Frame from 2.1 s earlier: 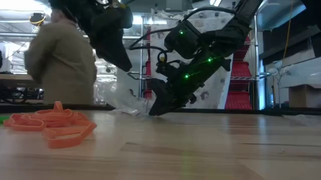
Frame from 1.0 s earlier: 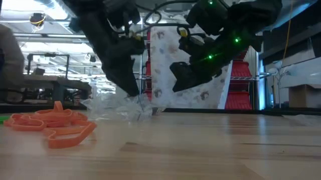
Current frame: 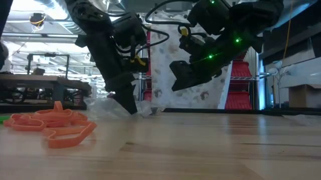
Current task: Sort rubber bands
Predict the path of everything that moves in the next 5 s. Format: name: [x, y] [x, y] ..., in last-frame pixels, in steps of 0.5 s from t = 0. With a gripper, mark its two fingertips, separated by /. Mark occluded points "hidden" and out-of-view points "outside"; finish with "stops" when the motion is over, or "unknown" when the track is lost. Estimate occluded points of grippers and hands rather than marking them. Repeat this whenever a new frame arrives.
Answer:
clear plastic bag: [117, 108] [130, 42] [138, 3] hidden hidden hidden hidden [122, 4] [113, 3] [107, 3] [110, 2]
robot's left gripper: [136, 115]/[136, 116] [146, 64]/[146, 64] outside outside outside outside outside outside outside outside outside
robot's right gripper: [173, 89]/[180, 88] [169, 69]/[175, 70] outside outside outside outside outside outside outside outside outside

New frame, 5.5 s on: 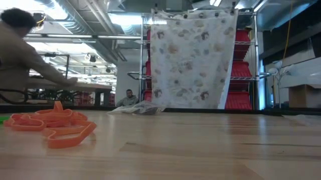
clear plastic bag: [112, 2] [113, 2] [114, 3] [115, 3] [117, 3] [122, 3] [126, 2] [136, 1] [141, 6] [139, 4] [134, 4]

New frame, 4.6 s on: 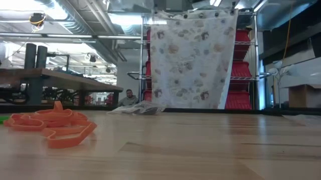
clear plastic bag: [138, 2] [132, 4] [128, 4] [129, 5] [130, 6] stops

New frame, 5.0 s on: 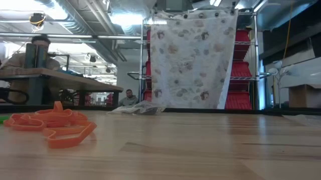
clear plastic bag: [132, 8] [132, 8] [125, 6] [127, 10] [128, 15] [127, 18] [127, 20] [128, 21] [144, 22] stops
robot's left gripper: outside outside outside outside outside outside outside outside [150, 2]/[150, 2] outside [152, 5]/[152, 5]

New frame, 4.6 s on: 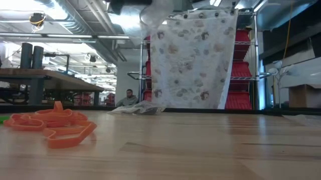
robot's left gripper: [151, 0]/[151, 0] [153, 6]/[153, 6] [153, 7]/[153, 7] [151, 8]/[151, 8] [152, 8]/[152, 8] [152, 7]/[152, 7] [153, 3]/[153, 3] [154, 4]/[154, 4] [153, 4]/[153, 4] [146, 6]/[146, 6] [148, 2]/[148, 2]
robot's right gripper: outside outside [156, 3]/[163, 7] [165, 3]/[171, 5] outside [156, 0]/[160, 1] [156, 3]/[159, 2] [157, 0]/outside [154, 0]/[154, 0] outside [162, 0]/[165, 8]

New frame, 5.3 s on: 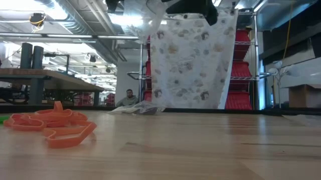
clear plastic bag: [144, 17] [143, 15] [144, 15] [144, 15] [144, 15] [144, 15] [144, 15] [143, 13] [142, 11] [141, 9] hidden
robot's right gripper: [162, 2]/[166, 12] [157, 3]/[161, 13] outside/[165, 4] outside/[166, 8] [162, 4]/[167, 12] outside/[165, 9] outside/[164, 5] outside/[157, 2] outside outside outside

